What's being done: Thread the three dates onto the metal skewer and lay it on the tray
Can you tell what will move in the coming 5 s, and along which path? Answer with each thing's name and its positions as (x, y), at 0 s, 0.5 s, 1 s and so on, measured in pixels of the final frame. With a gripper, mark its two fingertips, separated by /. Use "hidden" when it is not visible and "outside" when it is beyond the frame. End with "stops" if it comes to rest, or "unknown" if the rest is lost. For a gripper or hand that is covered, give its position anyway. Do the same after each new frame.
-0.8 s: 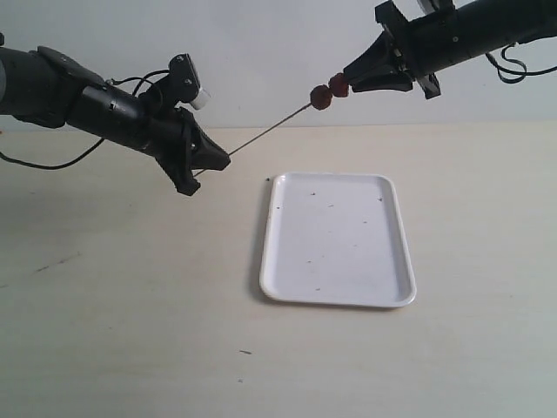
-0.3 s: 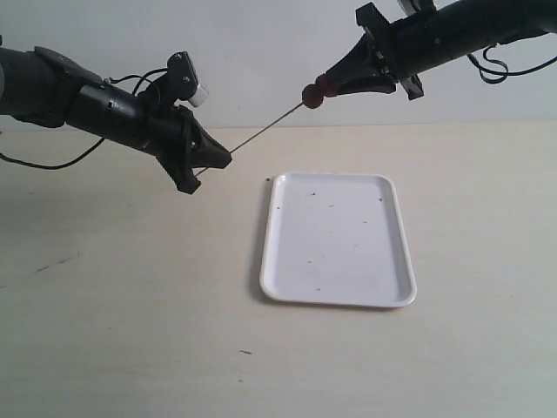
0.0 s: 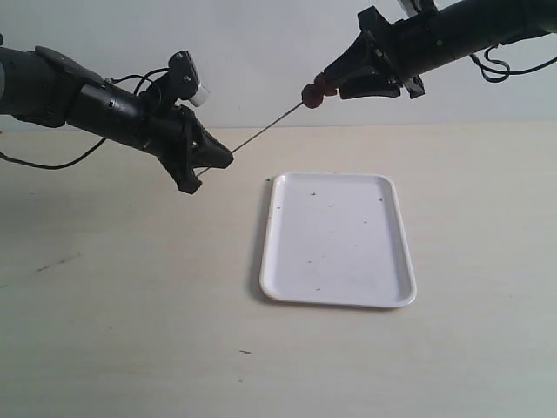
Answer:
thin metal skewer: (270, 126) (270, 129) (313, 176) (325, 208) (327, 232) (330, 243) stops
dark red date: (312, 96) (310, 98) (342, 132) (342, 158) (339, 185) (341, 198) stops
dark red date: (326, 84) (324, 87) (349, 122) (345, 148) (340, 176) (341, 188) stops
dark red date: hidden (335, 80) (356, 116) (348, 143) (341, 170) (342, 182) stops
robot's left gripper: (231, 161)/(231, 162) (230, 166)/(230, 167) (285, 212)/(286, 212) (319, 244)/(320, 243) (313, 266)/(327, 261) (305, 241)/(336, 230) (290, 169)/(291, 169) (115, 160)/(116, 160) outside outside outside
robot's right gripper: (320, 77)/(337, 95) (343, 45)/(366, 70) (394, 7)/(395, 7) outside outside outside outside outside outside outside outside

